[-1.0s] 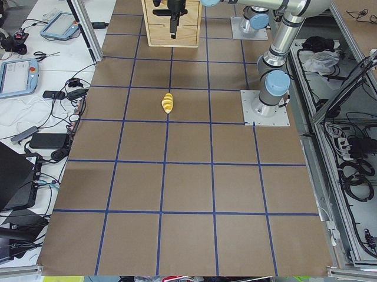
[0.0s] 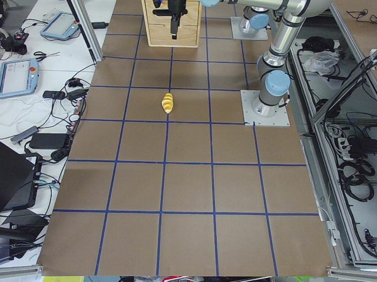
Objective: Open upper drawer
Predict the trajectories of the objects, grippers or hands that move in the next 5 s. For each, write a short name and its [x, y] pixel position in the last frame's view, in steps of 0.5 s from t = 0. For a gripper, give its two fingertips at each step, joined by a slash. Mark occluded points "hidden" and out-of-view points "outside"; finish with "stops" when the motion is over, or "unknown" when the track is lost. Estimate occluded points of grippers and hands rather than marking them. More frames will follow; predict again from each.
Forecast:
black robot gripper: [174, 39]/[174, 35] [175, 39]/[175, 35] [171, 40]/[171, 36] [167, 38]/[167, 34] [168, 31]/[168, 27] [170, 24]/[170, 21] [170, 25]/[170, 22] [171, 26]/[171, 23] [171, 28]/[171, 24] [170, 29]/[170, 26] [169, 32]/[169, 29]

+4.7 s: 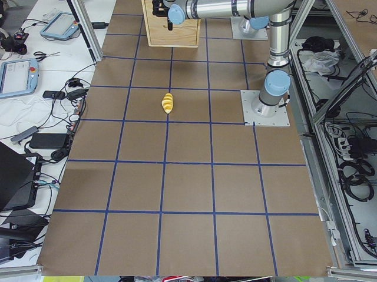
wooden drawer with black handle: [171, 14] [171, 15] [171, 17] [171, 19] [171, 22] [171, 24] [171, 25] stops
black robot gripper: [170, 30]/[170, 26] [168, 33]/[168, 30] [166, 36]/[166, 33] [165, 40]/[165, 36] [165, 45]/[165, 41] [165, 48]/[165, 44] [166, 48]/[166, 44] [168, 49]/[168, 44] [170, 46]/[170, 42] [174, 39]/[174, 35] [174, 37]/[174, 33]

